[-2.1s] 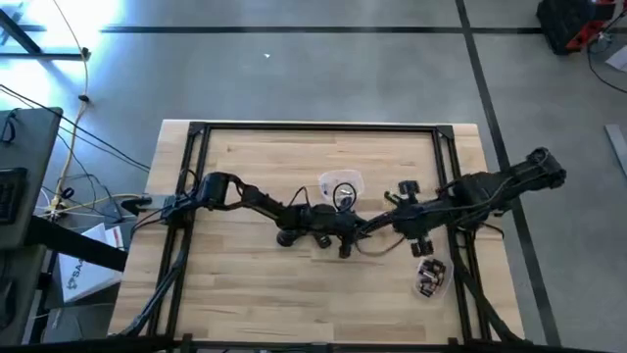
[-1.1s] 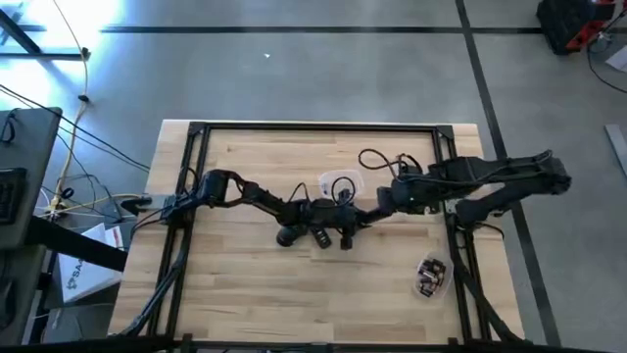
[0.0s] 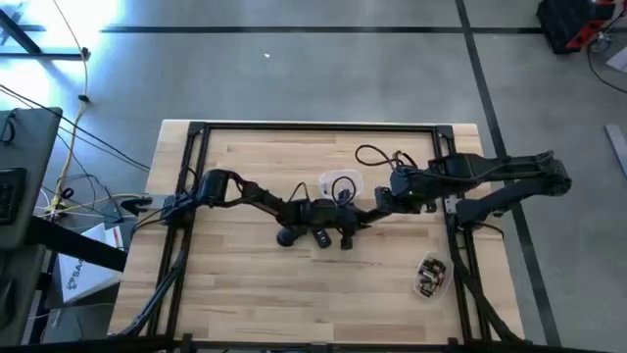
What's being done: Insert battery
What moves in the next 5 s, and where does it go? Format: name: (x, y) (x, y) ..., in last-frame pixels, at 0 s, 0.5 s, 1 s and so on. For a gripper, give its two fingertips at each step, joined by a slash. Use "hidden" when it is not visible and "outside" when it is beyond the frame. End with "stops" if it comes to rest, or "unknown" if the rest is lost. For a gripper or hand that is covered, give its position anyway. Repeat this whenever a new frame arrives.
black flashlight body: (374, 215) (374, 215) (374, 216) (373, 217) (373, 220) (364, 224) (363, 225) (360, 227) stops
black flashlight end cap: hidden hidden hidden hidden hidden (378, 221) (384, 217) hidden hidden hidden (409, 217)
left gripper: (367, 213)/(371, 227) (367, 213)/(371, 227) (367, 213)/(371, 228) (367, 214)/(370, 229) (367, 217)/(367, 231) (358, 222)/(358, 237) (354, 224)/(354, 238) (356, 225)/(357, 240) (358, 227)/(360, 242) (359, 226)/(362, 241) (361, 226)/(364, 239)
right gripper: (391, 215)/(388, 205) (391, 215)/(388, 205) (389, 215)/(390, 207) (388, 215)/(392, 210) (388, 213)/(393, 221) (381, 215)/(384, 224) (382, 212)/(385, 222) (392, 212)/(398, 218) (402, 212)/(410, 215) stops

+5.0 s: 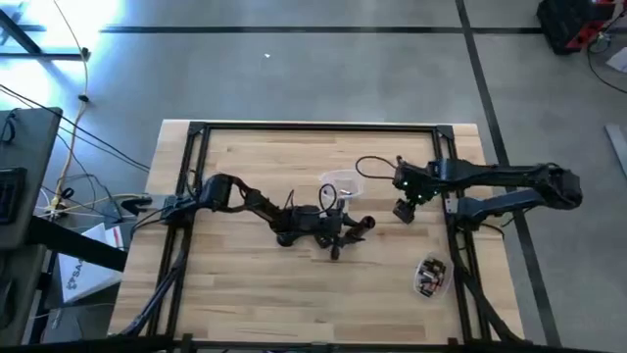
right gripper: (404, 212)/(414, 215) (378, 205)/(375, 220) (369, 203)/(366, 220) (392, 216)/(391, 233) (419, 246)/(423, 261) (427, 267)/(433, 281) (426, 269)/(431, 283) (425, 269)/(429, 283) (423, 269)/(425, 282) (419, 269)/(420, 279) (415, 269)/(414, 277)

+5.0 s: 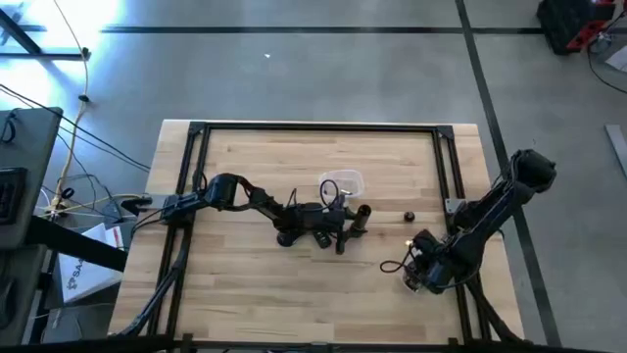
black and copper battery: hidden hidden hidden (379, 230) (365, 226) (369, 218) (367, 217) (365, 216) (363, 215) hidden hidden
right gripper: (415, 269)/(414, 277) (413, 267)/(411, 275) (400, 246)/(397, 253) (380, 225)/(377, 232) (365, 222)/(364, 230) (368, 213)/(368, 221) (366, 212)/(366, 220) (364, 211)/(364, 219) (362, 208)/(363, 217) (362, 203)/(363, 215) (368, 198)/(365, 214)

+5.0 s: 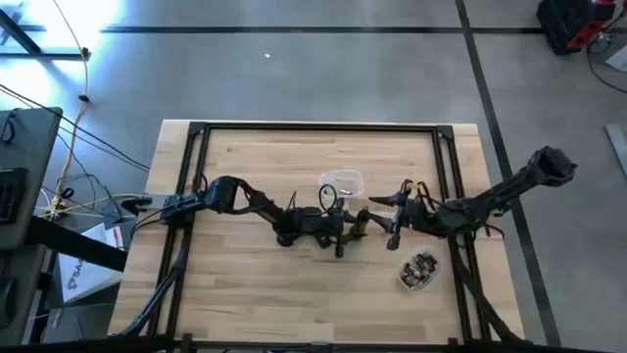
black and copper battery: (414, 274) (414, 274) (414, 274) (414, 274) hidden hidden hidden hidden hidden (380, 230) (372, 229)
right gripper: (368, 198)/(365, 214) (374, 198)/(371, 213) (380, 197)/(376, 212) (387, 203)/(383, 218) (399, 234)/(396, 250) (408, 255)/(406, 270) (410, 261)/(409, 273) (412, 266)/(411, 275) (402, 254)/(401, 262) (382, 230)/(381, 238) (371, 225)/(371, 233)

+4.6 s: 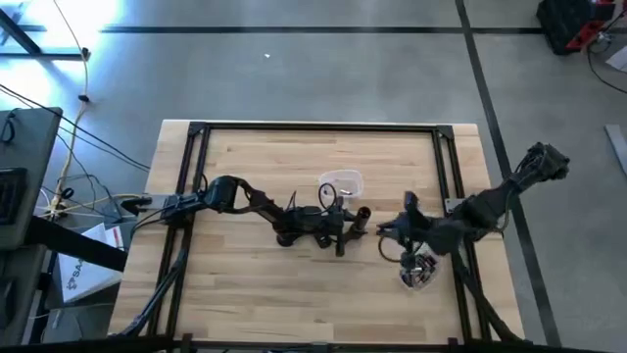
black flashlight body: (360, 222) (358, 225) (357, 228) (357, 227) (357, 220) (358, 219) (358, 219) (358, 219) (358, 213) (357, 210) (357, 207)
black and copper battery: (380, 230) (370, 229) (361, 227) (360, 224) (360, 215) hidden hidden hidden hidden hidden hidden
left gripper: (363, 220)/(367, 233) (363, 220)/(366, 233) (363, 220)/(365, 233) (363, 219)/(367, 232) (364, 214)/(368, 227) (364, 213)/(369, 226) (364, 213)/(369, 226) (364, 213)/(368, 226) (363, 207)/(368, 220) stops
right gripper: (378, 226)/(377, 233) (369, 224)/(369, 232) (362, 224)/(362, 231) (360, 220)/(360, 228) (360, 211)/(360, 219) (359, 206)/(359, 216) (359, 202)/(360, 215) (369, 197)/(366, 214) (380, 217)/(381, 231) (394, 232)/(394, 246) (407, 247)/(407, 261)

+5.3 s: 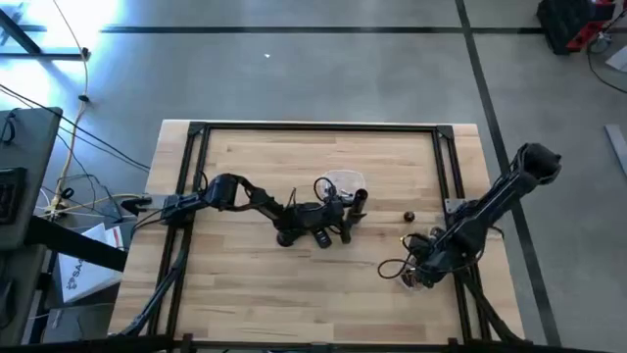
black and copper battery: hidden hidden hidden hidden hidden hidden (391, 240) (373, 215) (365, 204) stops
right gripper: (415, 256)/(415, 270) (418, 258)/(418, 271) (419, 259)/(418, 270) (419, 260)/(418, 269) (419, 259)/(417, 268) (411, 253)/(409, 261) (391, 236)/(390, 243) (372, 210)/(371, 218) (364, 198)/(364, 206) stops

